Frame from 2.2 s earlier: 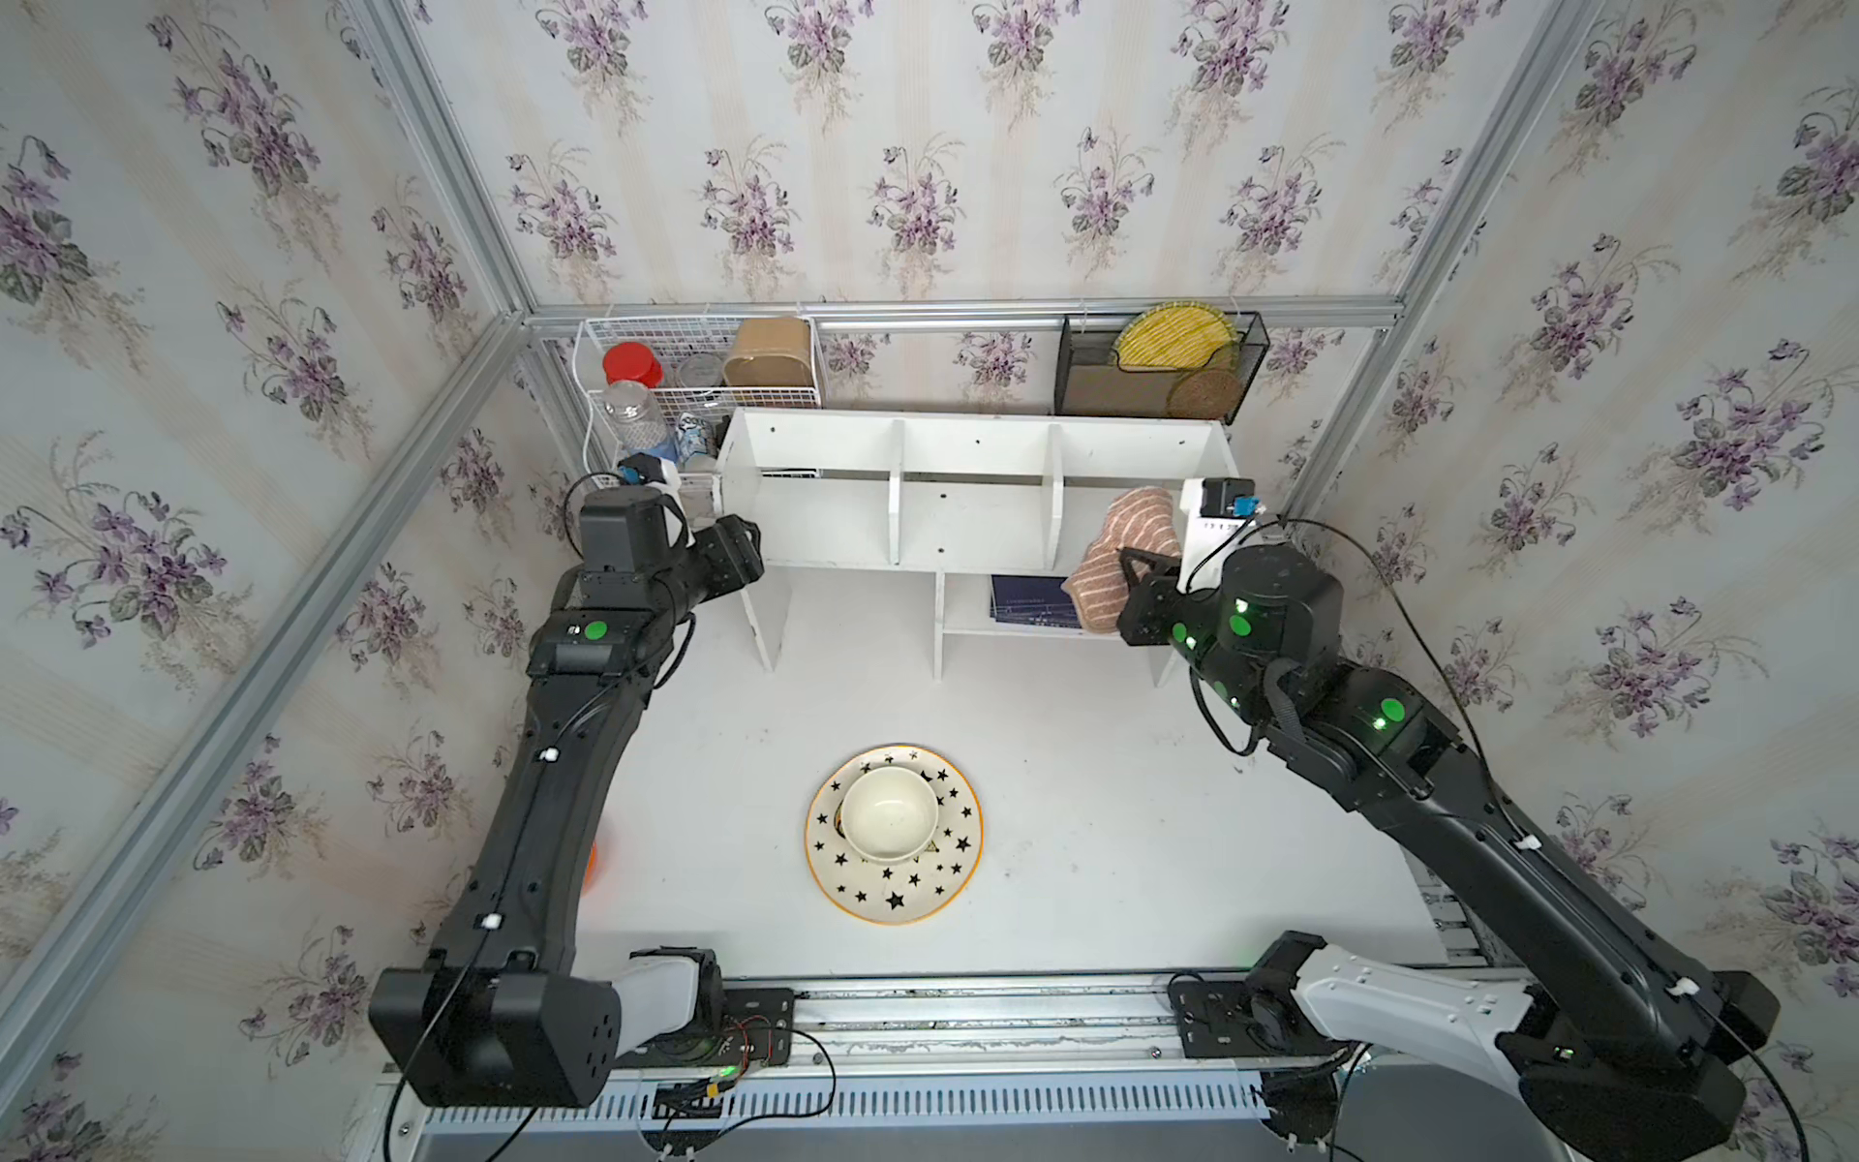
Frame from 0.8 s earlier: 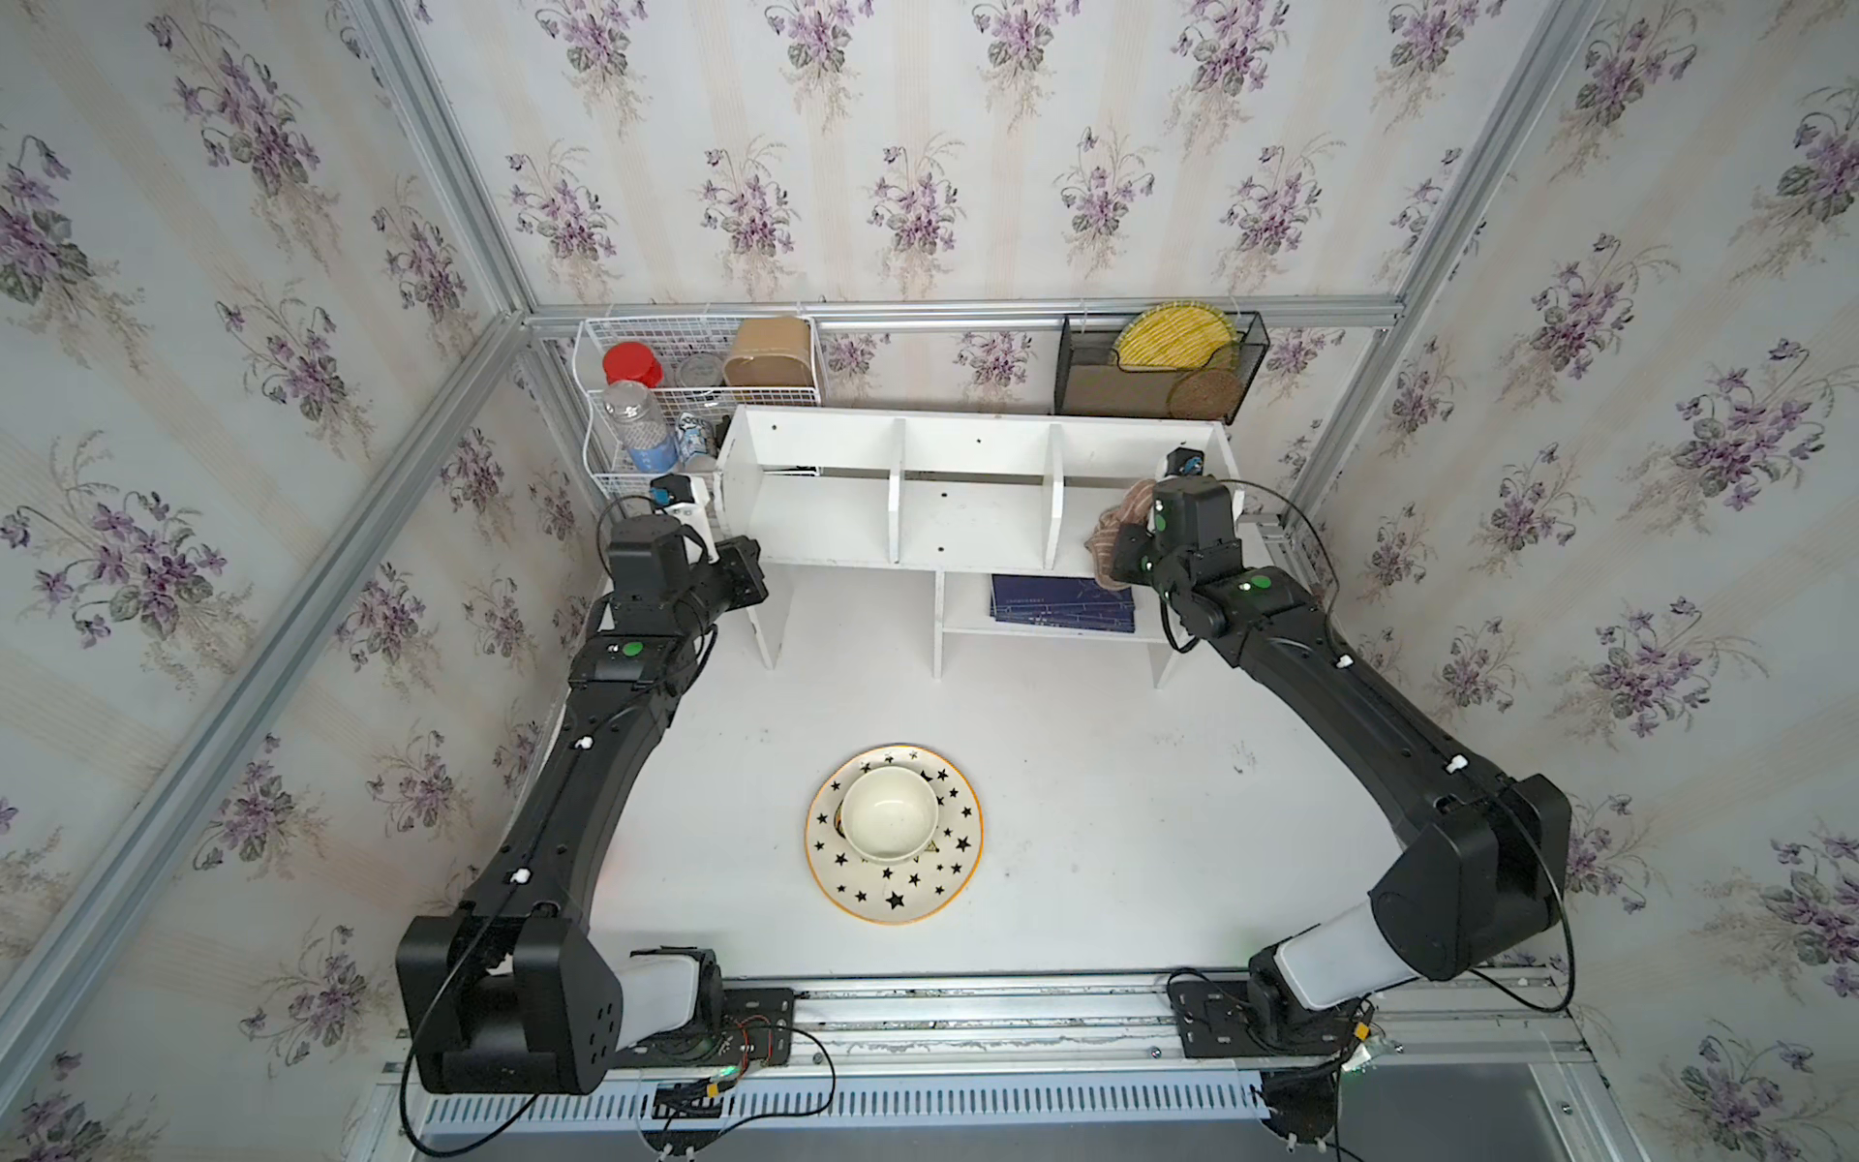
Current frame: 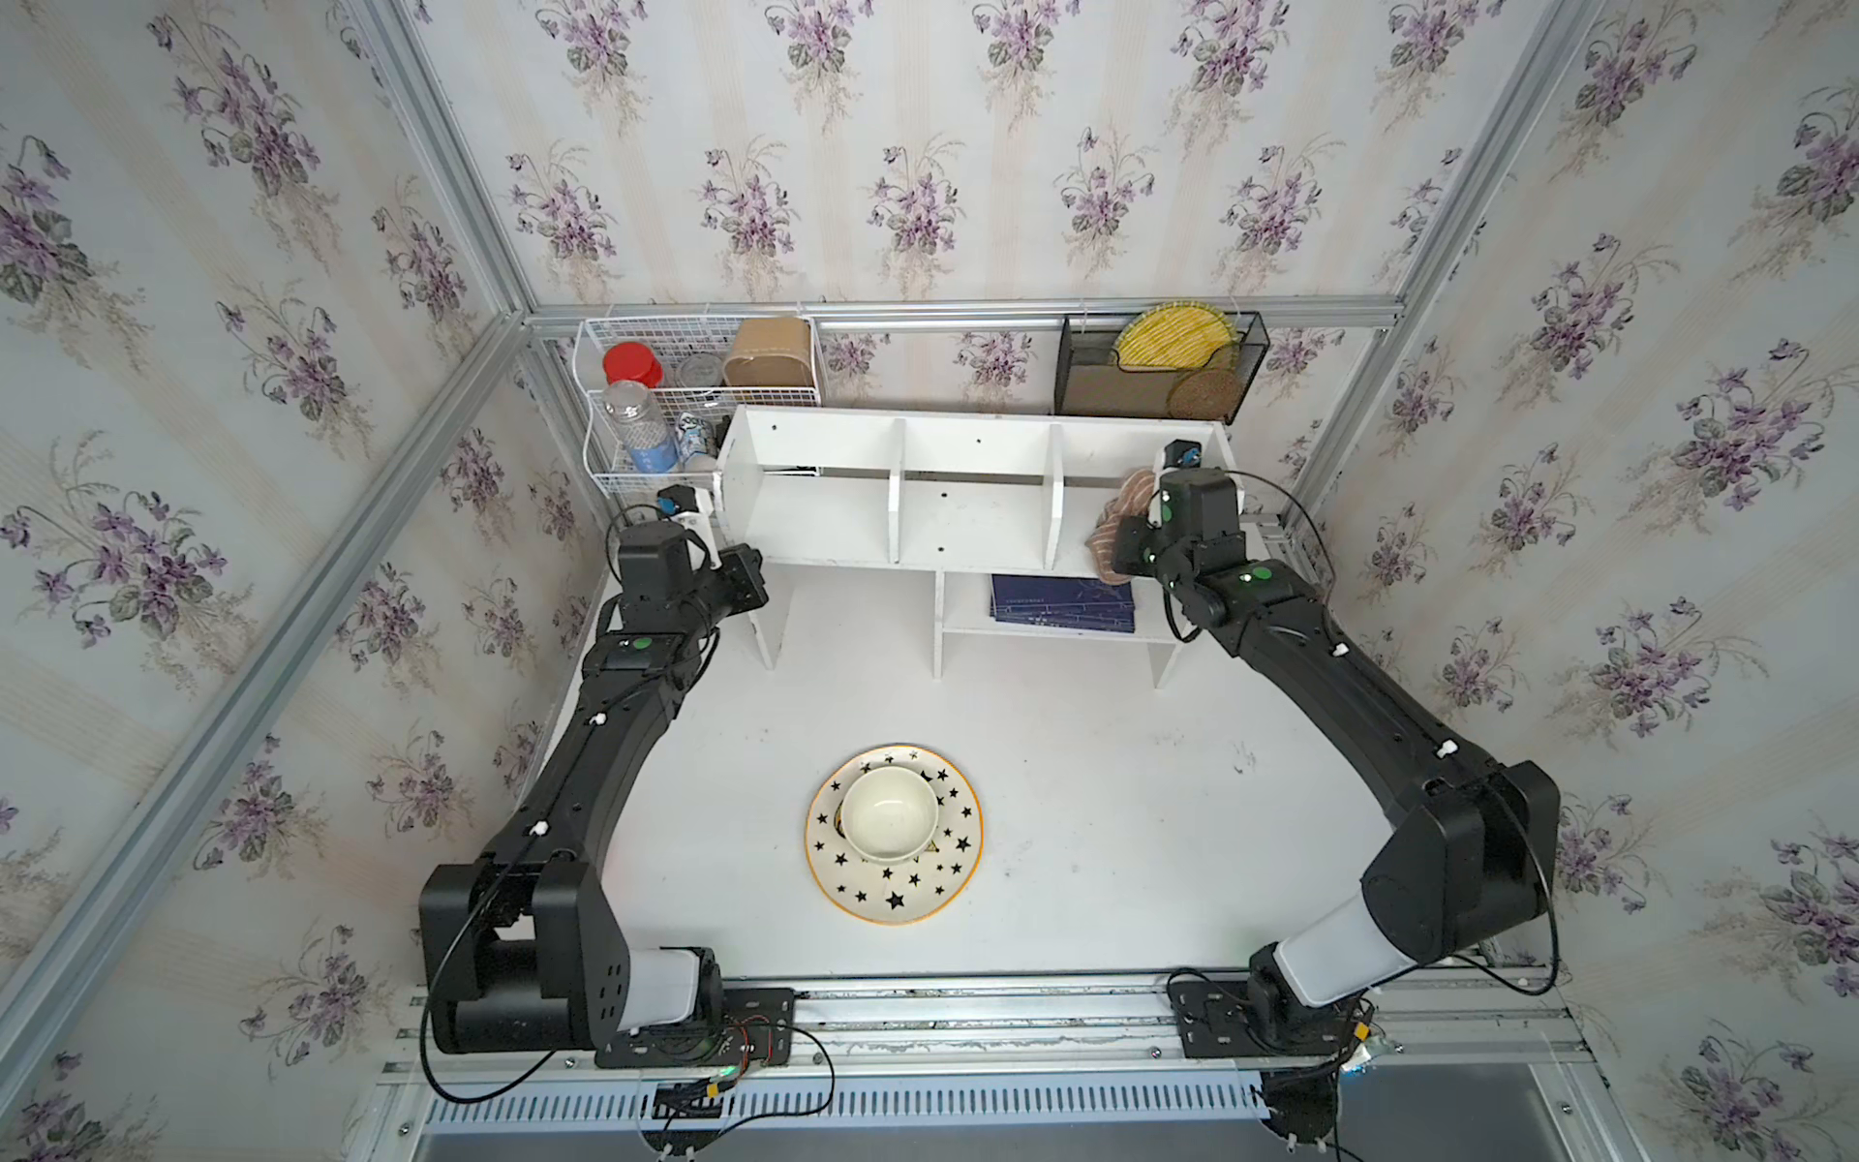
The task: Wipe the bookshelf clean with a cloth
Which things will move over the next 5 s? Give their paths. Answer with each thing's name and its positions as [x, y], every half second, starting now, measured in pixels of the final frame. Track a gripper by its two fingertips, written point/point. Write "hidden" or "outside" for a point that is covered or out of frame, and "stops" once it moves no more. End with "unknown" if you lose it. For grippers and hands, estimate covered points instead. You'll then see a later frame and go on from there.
robot's left gripper: [757, 555]/[758, 555] [771, 557]/[772, 557] [752, 546]/[787, 536] [774, 547]/[776, 547] [739, 537]/[786, 533] [734, 523]/[767, 526] [737, 518]/[765, 520] [742, 517]/[745, 517] [739, 557]/[741, 557] [691, 520]/[742, 520] [721, 492]/[758, 492]
robot's right gripper: [1131, 525]/[1136, 526] [1083, 519]/[1087, 519] [1107, 531]/[1112, 531] [1120, 524]/[1125, 524] [1099, 517]/[1104, 518] [1096, 520]/[1100, 520] [1095, 520]/[1099, 520] [1095, 519]/[1099, 520] [1117, 522]/[1122, 523] stops

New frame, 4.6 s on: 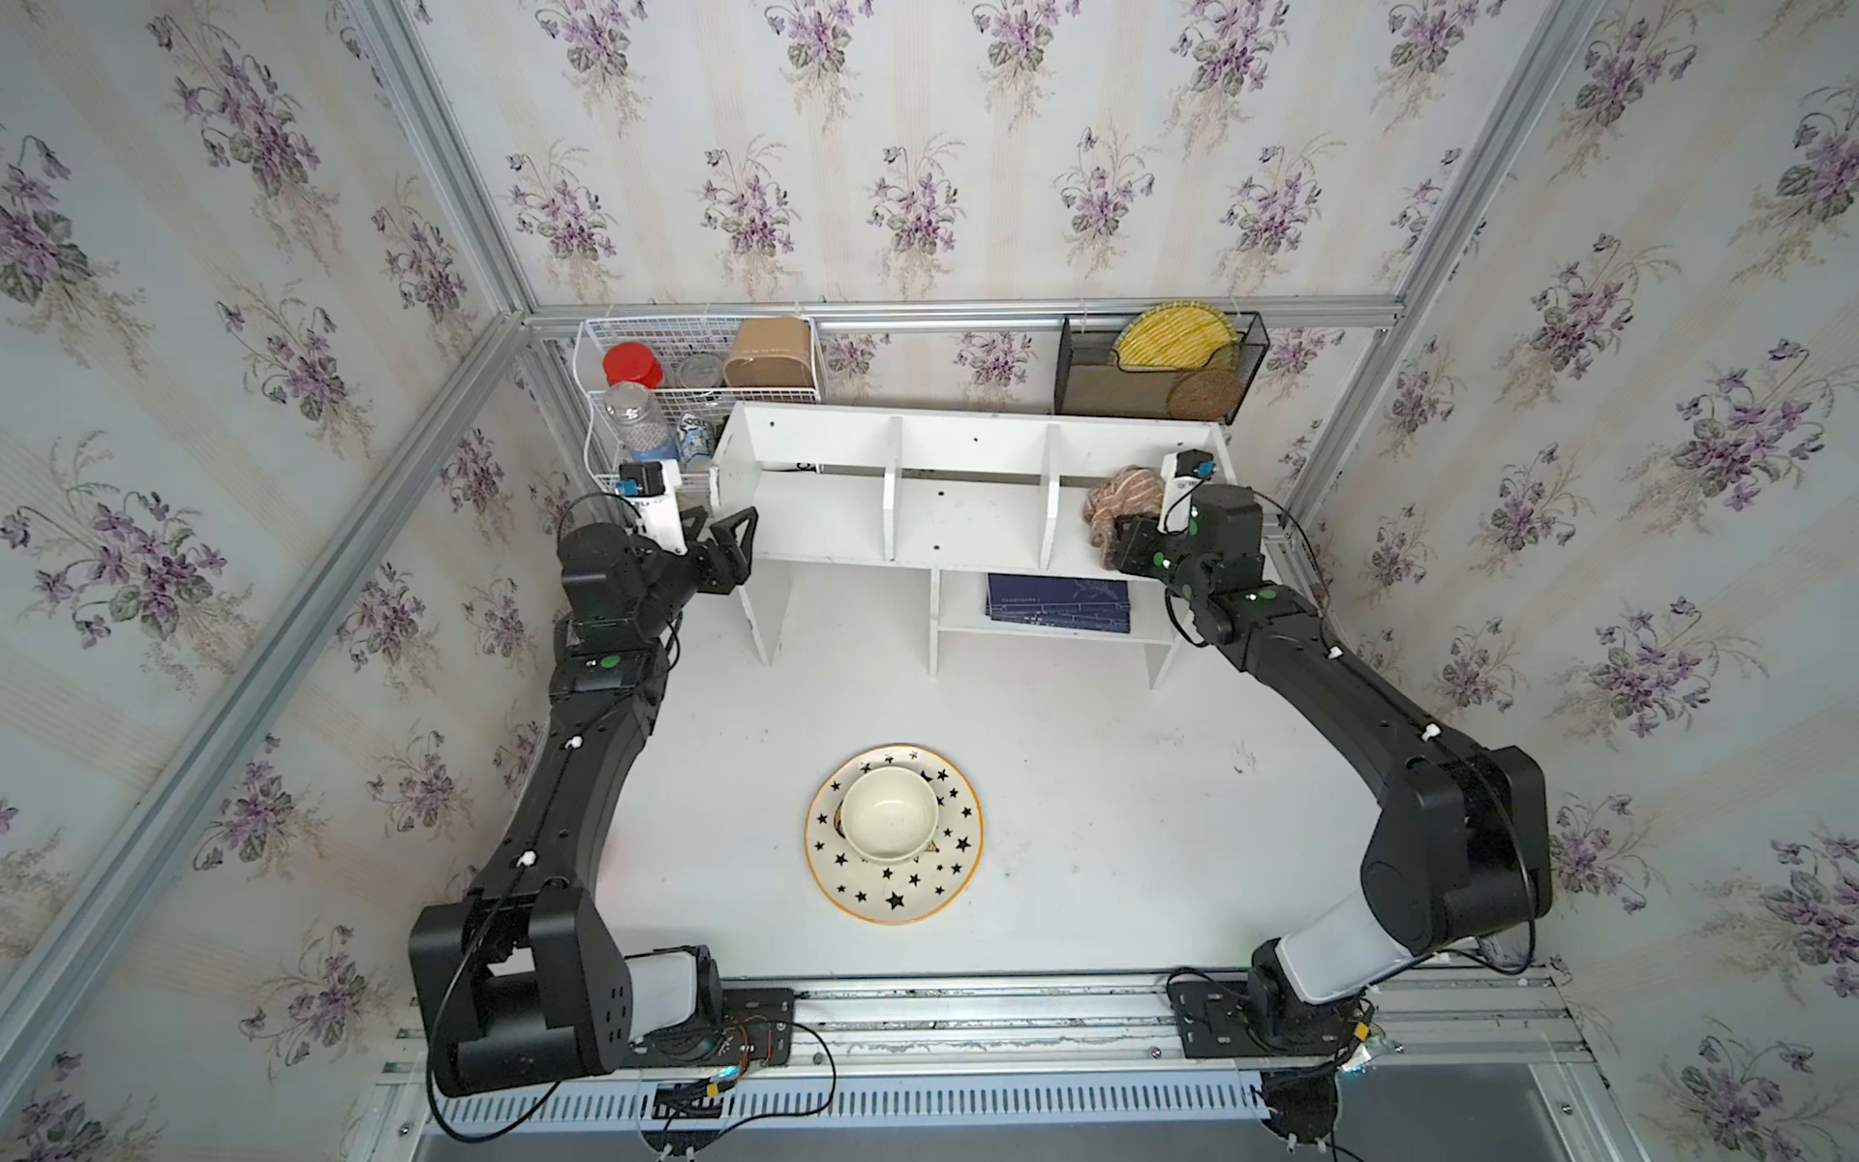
robot's left gripper: [704, 510]/[753, 512] [724, 490]/[752, 489] [730, 509]/[740, 509] [730, 524]/[740, 524] stops
robot's right gripper: [1116, 525]/[1121, 526] [1110, 523]/[1114, 523] [1115, 525]/[1119, 526] [1095, 513]/[1099, 513] [1141, 529]/[1146, 530] [1119, 516]/[1124, 517] [1100, 514]/[1104, 514] [1142, 481]/[1147, 481] [1133, 540]/[1138, 541] [1143, 487]/[1147, 488] [1131, 546]/[1136, 547]

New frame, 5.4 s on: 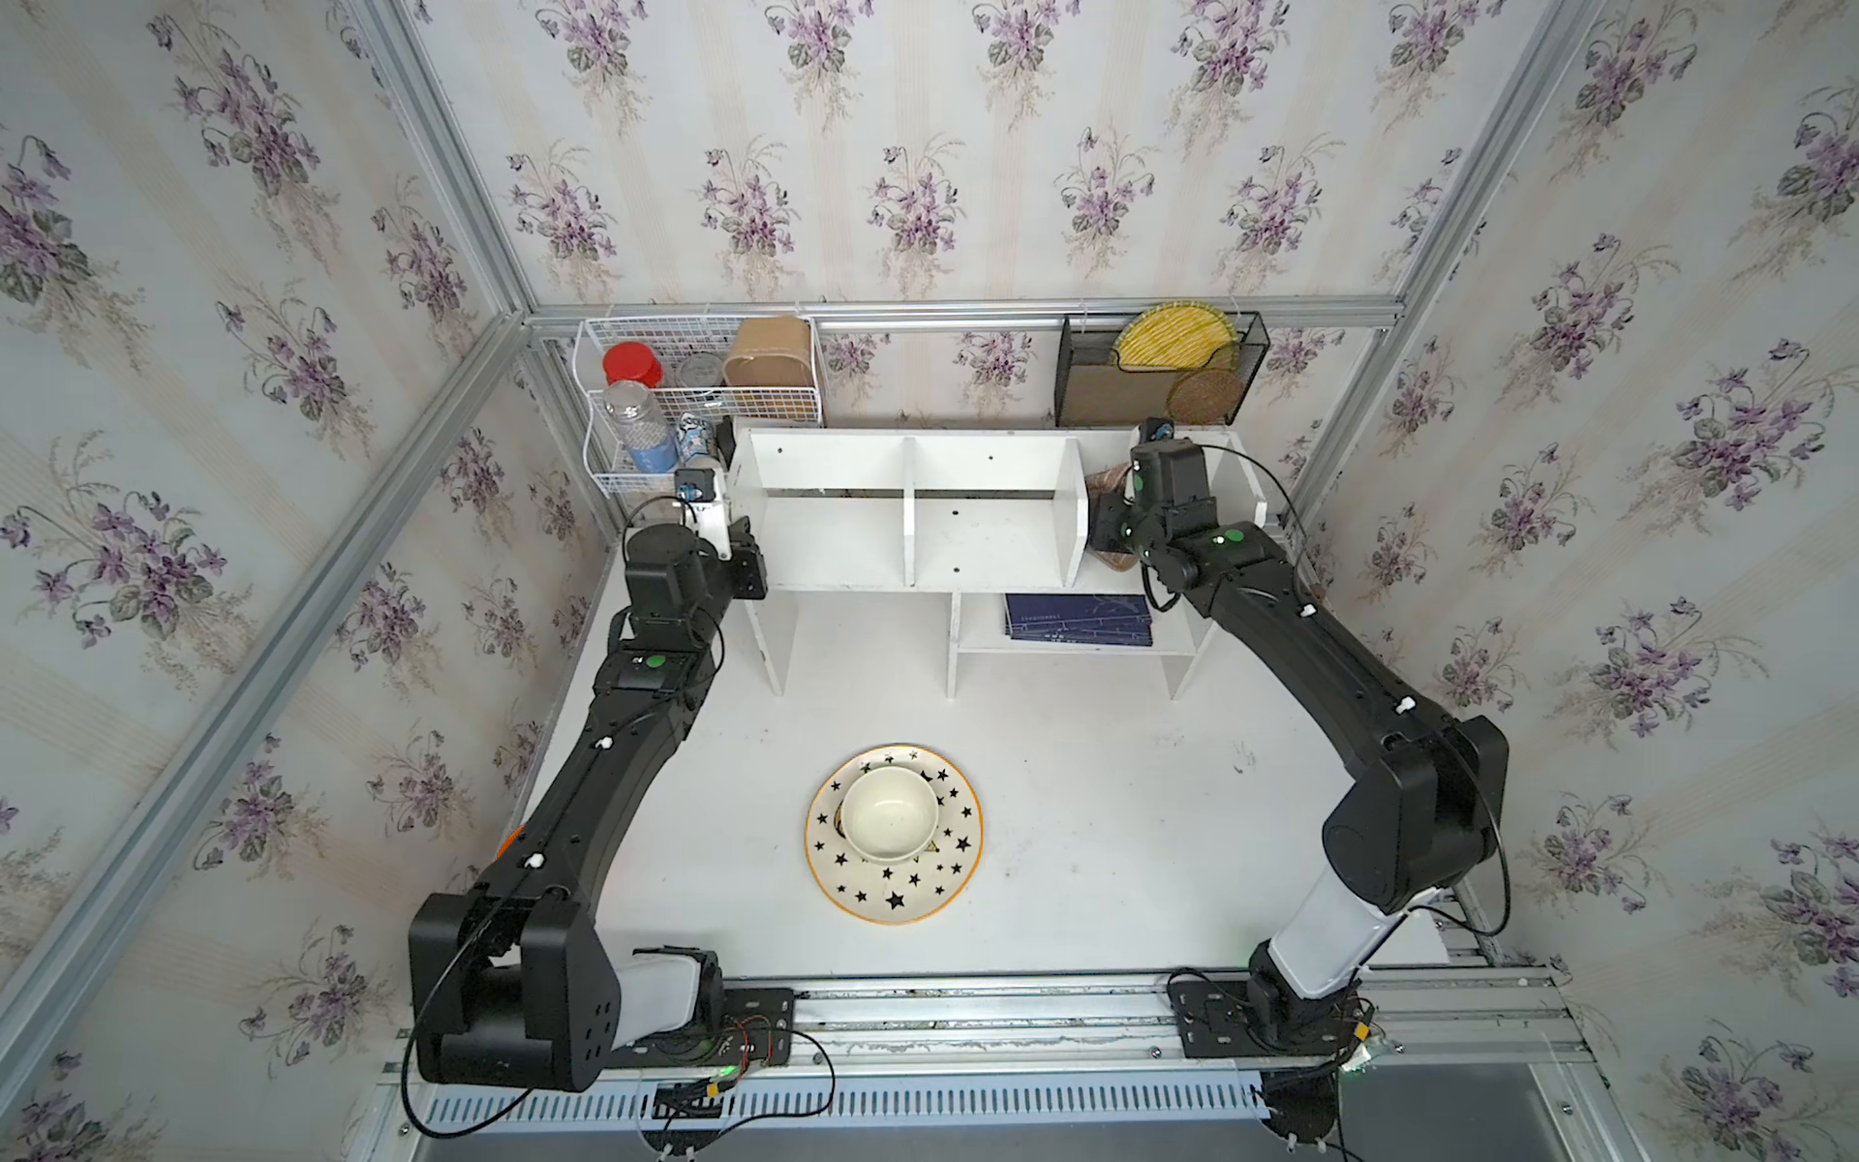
pink striped cloth: [1121, 514] [1124, 520] [1114, 539] [1111, 581] [1017, 573] [965, 545] [977, 559] [970, 562] [974, 558] [977, 590] [1034, 671]
robot's right gripper: [1113, 508]/[1118, 508] [1134, 554]/[1140, 555] [1129, 531]/[1134, 532] [1117, 588]/[1122, 588] [1009, 539]/[1015, 538] [969, 540]/[974, 540] [983, 534]/[988, 534] [986, 564]/[991, 563] [977, 548]/[982, 547] [983, 579]/[988, 578] [1061, 667]/[1065, 665]

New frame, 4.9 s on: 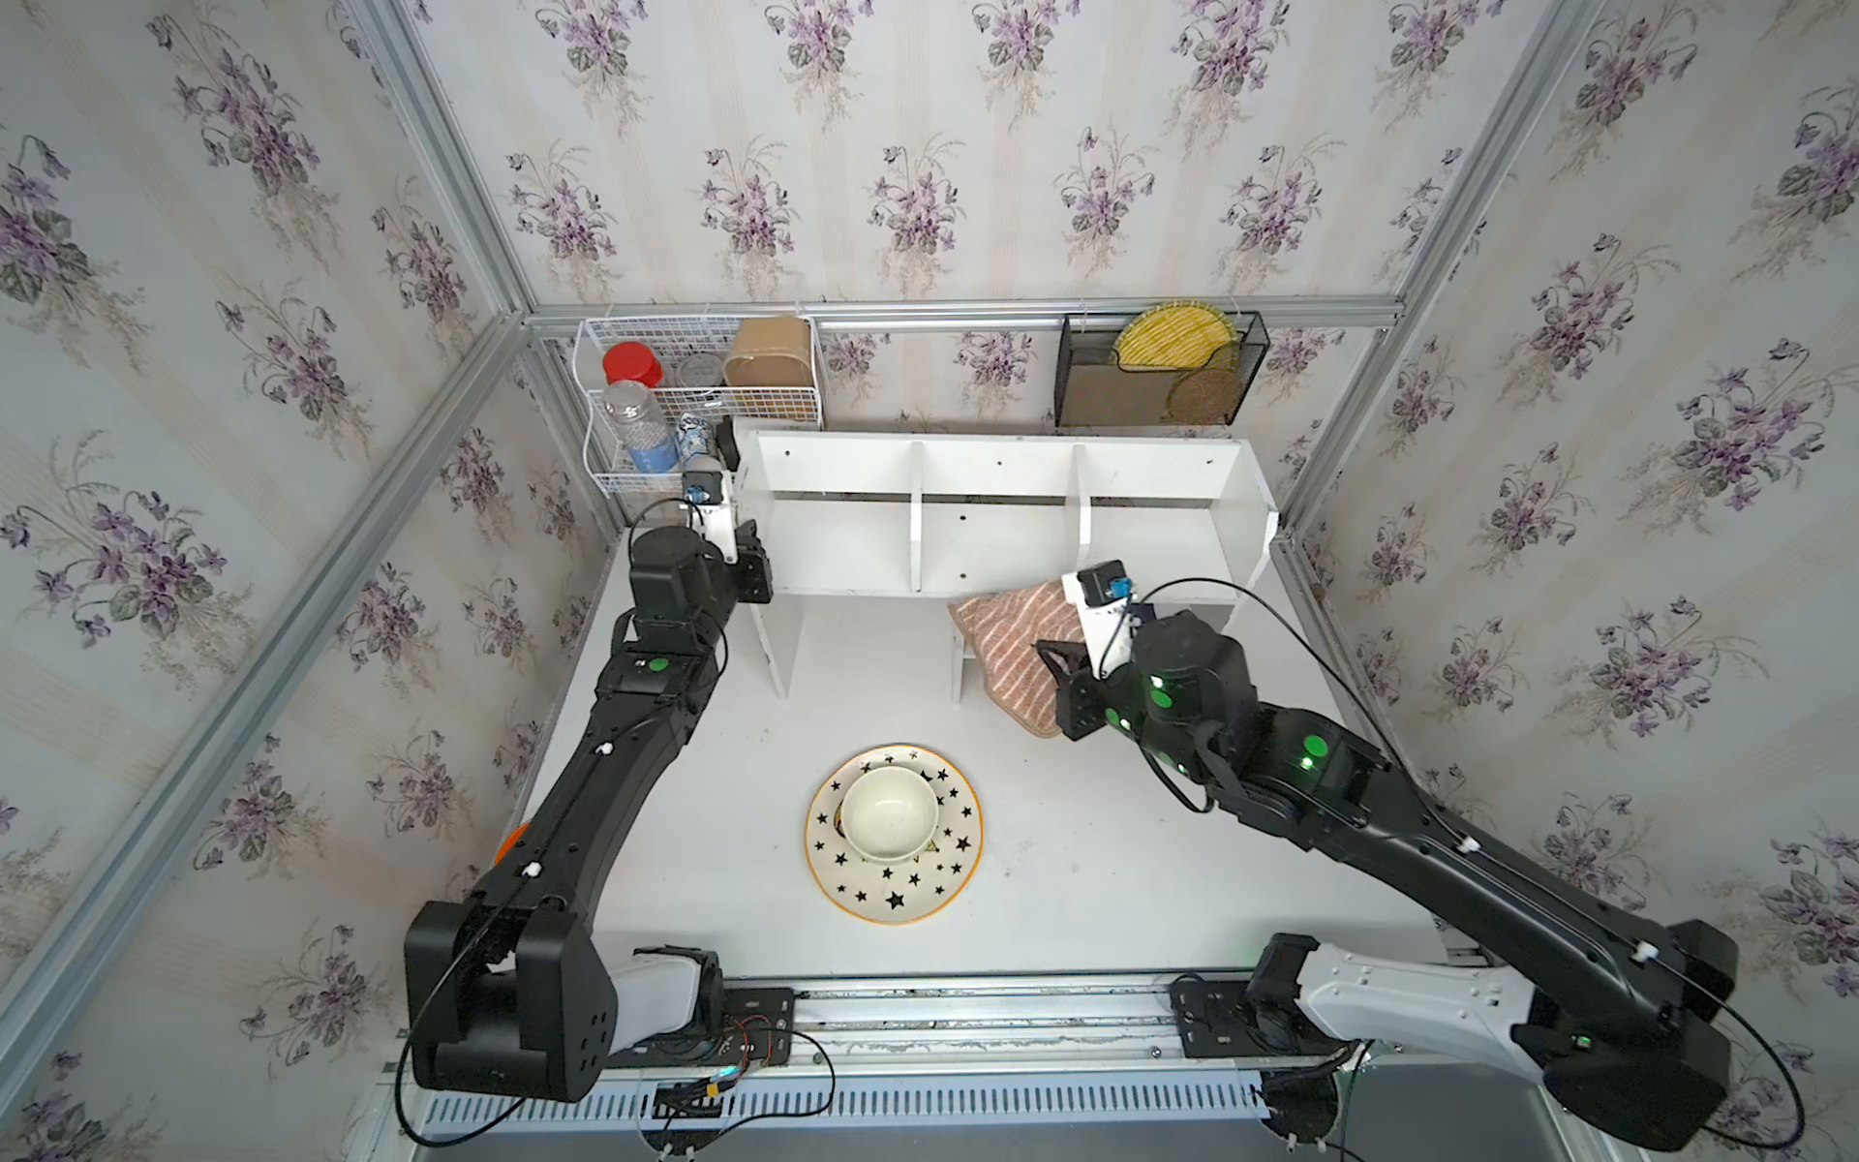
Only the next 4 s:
pink striped cloth: [1025, 648] [1069, 764] stops
robot's left gripper: [746, 526]/[757, 527] [708, 545]/[767, 545] [654, 599]/[718, 588] [607, 665]/[674, 642] [611, 710]/[670, 690] [635, 681]/[694, 665] [690, 693]/[745, 686] [691, 676]/[746, 669] [691, 675]/[746, 669]
robot's right gripper: [1039, 646]/[1044, 644] [1075, 754]/[1080, 753] [1039, 753]/[1107, 749] [1115, 678]/[1193, 684] [1295, 699]/[1361, 759] [1244, 679]/[1315, 716] [1205, 665]/[1278, 682] stops

